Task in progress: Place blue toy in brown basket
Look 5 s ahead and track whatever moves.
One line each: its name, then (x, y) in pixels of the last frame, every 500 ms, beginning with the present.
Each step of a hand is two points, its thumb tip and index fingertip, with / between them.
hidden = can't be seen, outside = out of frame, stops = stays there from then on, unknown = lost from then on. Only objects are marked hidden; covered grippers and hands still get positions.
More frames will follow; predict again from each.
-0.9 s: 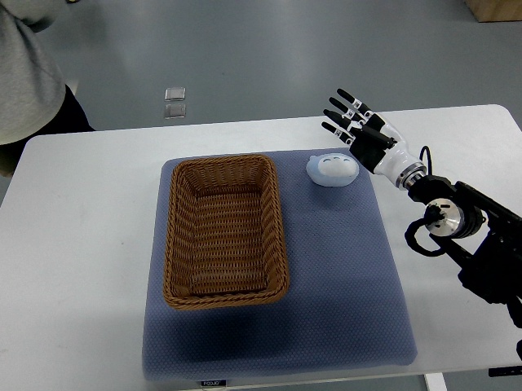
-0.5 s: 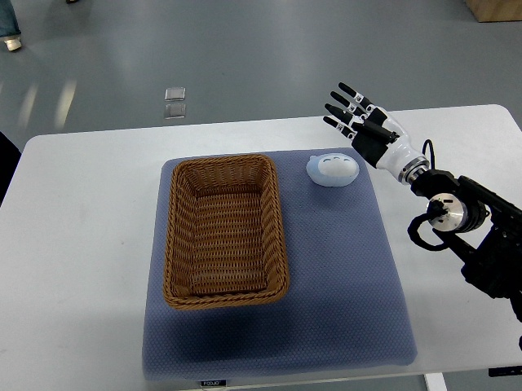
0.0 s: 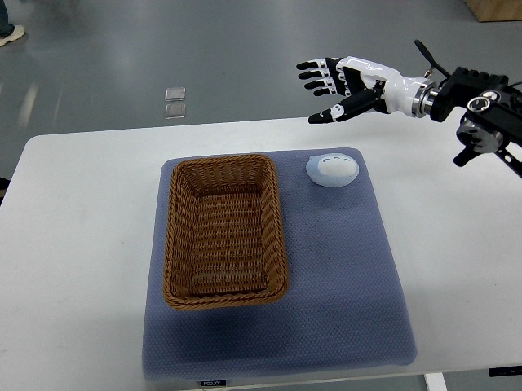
light blue plush toy: (333, 170) (334, 170) (334, 173) (334, 176) (334, 180) (335, 178) (321, 139) (235, 171) (206, 205) (209, 220) (209, 221)
black and white robot hand: (310, 120)/(297, 67) (323, 166)/(295, 123) (325, 176)/(304, 140) (326, 185)/(313, 157) (326, 188)/(318, 165) (327, 180)/(321, 160) (314, 140)/(307, 119) (229, 174)/(217, 150) (204, 216)/(183, 189) (207, 197)/(181, 158) (268, 135)/(254, 90)

